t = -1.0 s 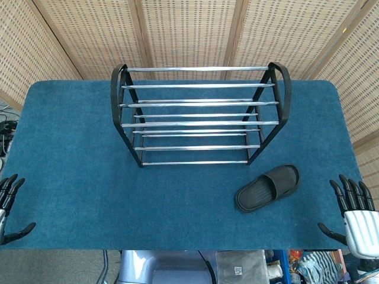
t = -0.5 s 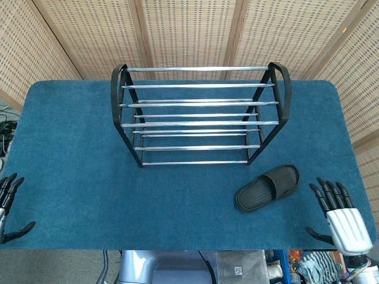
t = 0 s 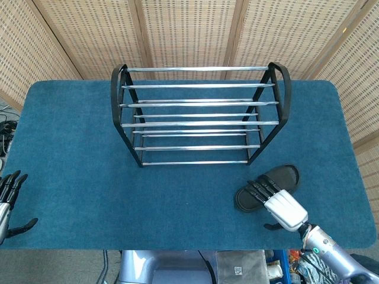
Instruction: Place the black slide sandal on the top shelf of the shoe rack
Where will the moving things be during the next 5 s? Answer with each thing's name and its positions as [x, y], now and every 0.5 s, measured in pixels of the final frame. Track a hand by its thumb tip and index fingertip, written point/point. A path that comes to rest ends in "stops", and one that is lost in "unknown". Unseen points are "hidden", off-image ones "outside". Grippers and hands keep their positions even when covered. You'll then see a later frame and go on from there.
black slide sandal: [268, 188] [268, 188] [267, 188] [264, 189] [256, 198] [245, 217] [246, 213] [230, 184] [214, 151] [209, 127] [209, 119]
left robot hand: [37, 219]/[27, 175] [40, 217]/[31, 173] [40, 216]/[31, 172] [40, 216]/[31, 172] [40, 216]/[30, 172] [39, 216]/[29, 172] [41, 216]/[33, 172] [40, 214]/[32, 170] [40, 210]/[30, 166] stops
right robot hand: [264, 225]/[245, 189] [255, 215]/[232, 185] [259, 211]/[237, 182] [259, 211]/[237, 186] [249, 223]/[228, 203] [238, 251]/[217, 234] [242, 257]/[221, 241] [226, 224]/[206, 211] [208, 190]/[190, 179] [202, 166]/[183, 154] [201, 160]/[180, 144]

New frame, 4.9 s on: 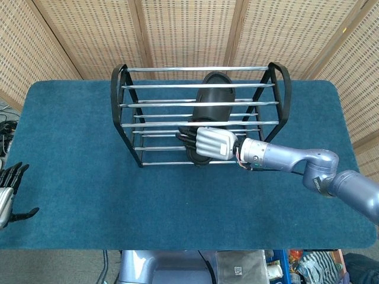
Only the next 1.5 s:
black slide sandal: [211, 117] [201, 126] stops
right robot hand: [201, 159]/[180, 143] [201, 163]/[179, 148] [207, 177]/[185, 168] [259, 190]/[237, 166]

